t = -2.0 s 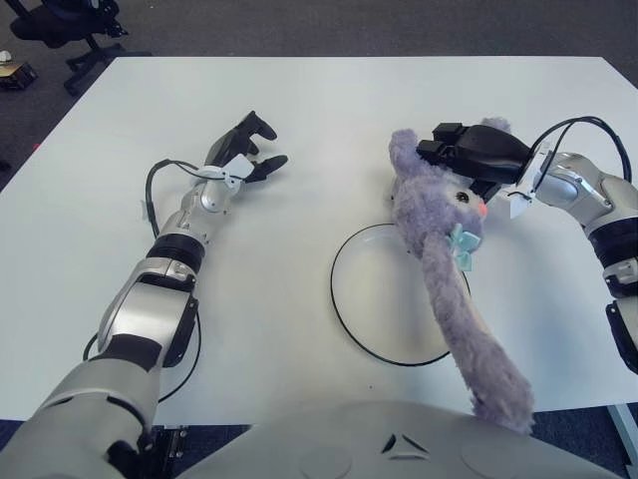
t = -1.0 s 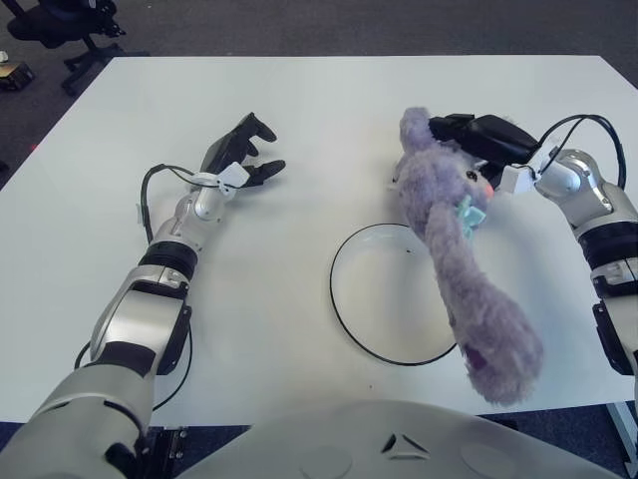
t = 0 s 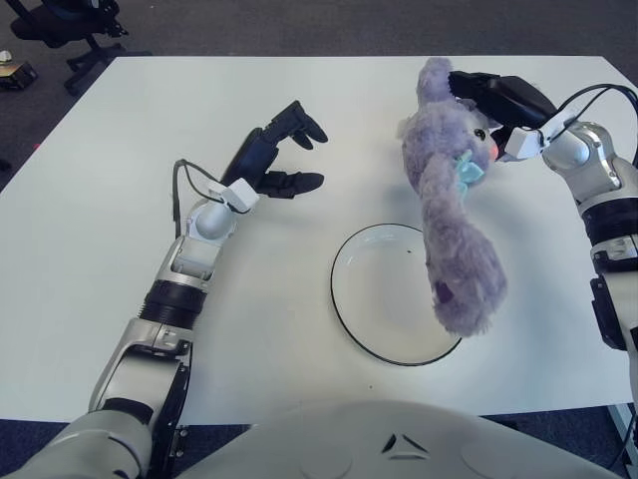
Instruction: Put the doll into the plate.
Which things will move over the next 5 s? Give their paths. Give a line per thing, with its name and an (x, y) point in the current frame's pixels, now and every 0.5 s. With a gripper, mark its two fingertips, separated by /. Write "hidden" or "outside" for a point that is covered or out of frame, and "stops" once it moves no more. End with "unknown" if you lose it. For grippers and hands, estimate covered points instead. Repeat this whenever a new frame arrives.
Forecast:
purple plush bunny doll: (457, 168) (454, 141) (459, 122) (465, 110) (465, 104) (467, 101) (468, 94) (469, 95) (470, 92) (471, 87) (471, 85)
left gripper: (322, 180)/(326, 141) (346, 197)/(357, 155) (363, 221)/(380, 175) (371, 242)/(391, 195) (378, 264)/(399, 220) (381, 267)/(399, 228) (381, 263)/(395, 228) (380, 262)/(393, 226) (379, 261)/(393, 226) (379, 265)/(394, 229) (378, 274)/(395, 239)
right gripper: (484, 150)/(450, 85) (487, 141)/(462, 70) (492, 135)/(478, 56) (490, 131)/(490, 52) (491, 125)/(492, 43) (493, 122)/(496, 39) (496, 115)/(501, 30) (501, 112)/(503, 26) (506, 107)/(507, 19) (509, 101)/(510, 11) (509, 100)/(512, 10)

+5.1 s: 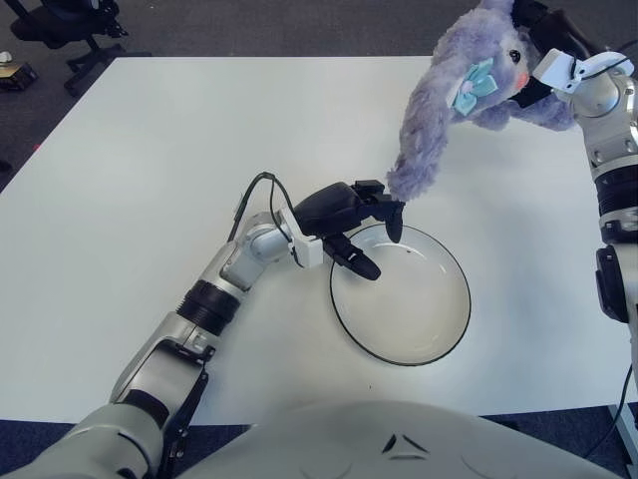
white plate with black rim: (401, 294) (401, 294) (401, 294) (401, 294) (399, 292) (392, 277) (390, 273) (389, 269) (387, 264) (386, 260) (385, 258)
left gripper: (378, 275)/(396, 241) (374, 270)/(392, 241) (372, 260)/(393, 243) (369, 252)/(390, 241) (364, 247)/(380, 238) (357, 239)/(367, 230) (354, 237)/(365, 227) (353, 233)/(364, 223) (351, 222)/(360, 212) (348, 208)/(356, 199) (346, 200)/(353, 190)

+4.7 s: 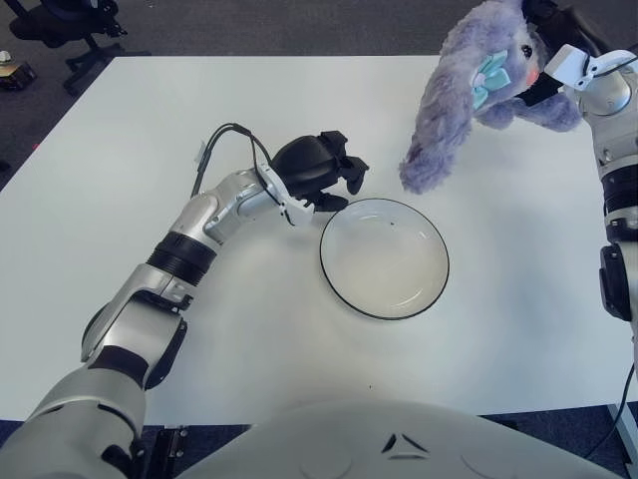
left gripper: (347, 203)/(354, 194) (345, 198)/(352, 188) (343, 193)/(350, 183) (344, 192)/(353, 183) (347, 191)/(362, 187) (350, 189)/(374, 194) (348, 195)/(375, 203) (344, 207)/(368, 213) (340, 218)/(362, 223) (338, 225)/(357, 225) (336, 228)/(354, 223)

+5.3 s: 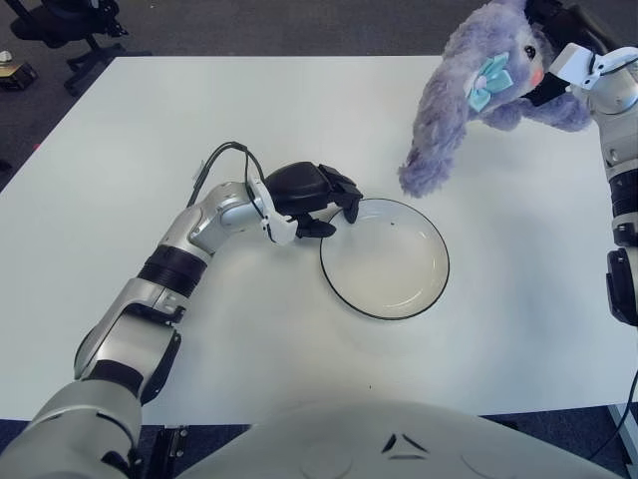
purple plush bunny doll: (481, 83) (481, 83) (481, 83) (481, 84) (481, 85) (481, 86) (481, 87) (481, 87) (481, 88) (481, 92) (469, 106)
white plate with black rim: (385, 258) (382, 254) (379, 249) (372, 240) (367, 232) (362, 224) (358, 218) stops
left gripper: (335, 231)/(352, 222) (334, 228)/(353, 215) (334, 224)/(353, 209) (333, 219)/(349, 203) (332, 214)/(345, 198) (331, 211)/(342, 193) (330, 207)/(340, 189) (330, 205)/(339, 188) (336, 176)/(362, 163) (309, 124)/(355, 93) (279, 110)/(305, 75)
right gripper: (522, 98)/(525, 9) (522, 98)/(525, 9) (522, 98)/(525, 9) (522, 98)/(525, 10) (523, 98)/(524, 10) (524, 99)/(524, 11) (524, 99)/(524, 11) (524, 99)/(524, 11) (524, 100)/(524, 12) (524, 103)/(521, 15) (511, 107)/(495, 21)

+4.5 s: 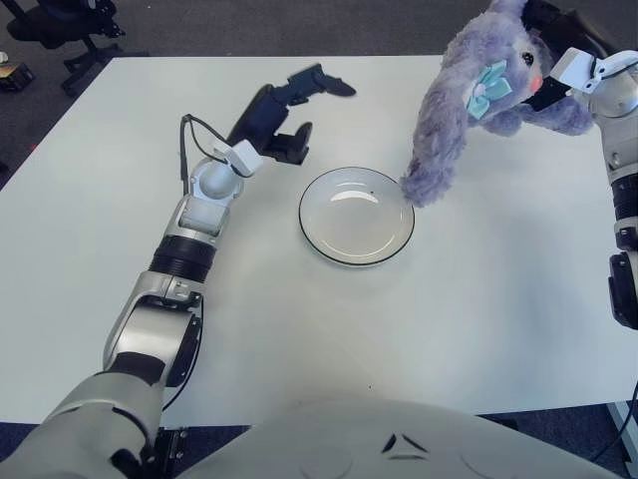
purple plush bunny doll: (481, 92) (469, 106) (456, 119) (438, 136) (420, 154) (406, 170) (393, 184) (384, 196) (386, 210) (392, 219) (397, 224)
left gripper: (309, 124)/(355, 93) (279, 110)/(305, 75) (249, 97)/(255, 57) (239, 99)/(234, 58) (244, 108)/(236, 67) (250, 110)/(242, 69) (256, 112)/(248, 72) (259, 115)/(252, 76) (262, 117)/(256, 80) (263, 120)/(257, 84) (264, 121)/(258, 86)
right gripper: (524, 103)/(521, 15) (511, 107)/(495, 21) (498, 112)/(468, 27) (478, 121)/(439, 41) (455, 131)/(410, 59) (435, 138)/(384, 75) (418, 145)/(362, 88) (409, 157)/(347, 102) (409, 173)/(338, 121) (411, 184)/(336, 137) (415, 192)/(343, 149)

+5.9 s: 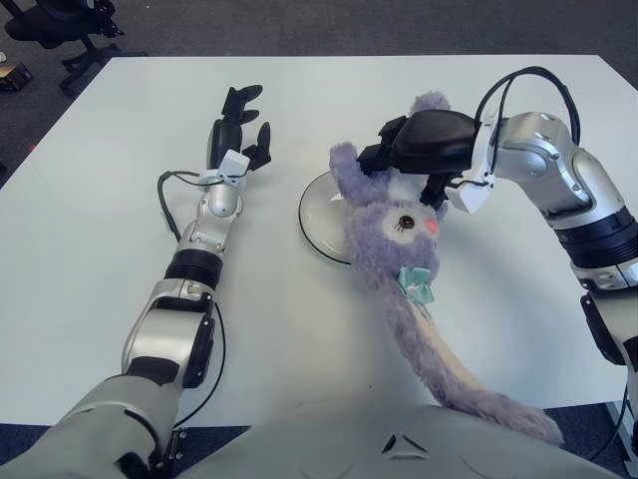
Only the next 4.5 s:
left gripper: (267, 123)/(261, 88) (267, 125)/(262, 90) (269, 126)/(264, 91) (275, 128)/(269, 94) (278, 130)/(273, 96) (281, 133)/(276, 99) stops
right gripper: (427, 206)/(363, 168) (422, 207)/(354, 162) (407, 204)/(342, 140) (405, 205)/(337, 128) (400, 197)/(334, 113) (389, 184)/(328, 94) (394, 151)/(348, 49) (413, 125)/(381, 15) (435, 139)/(392, 42) (457, 158)/(398, 70)

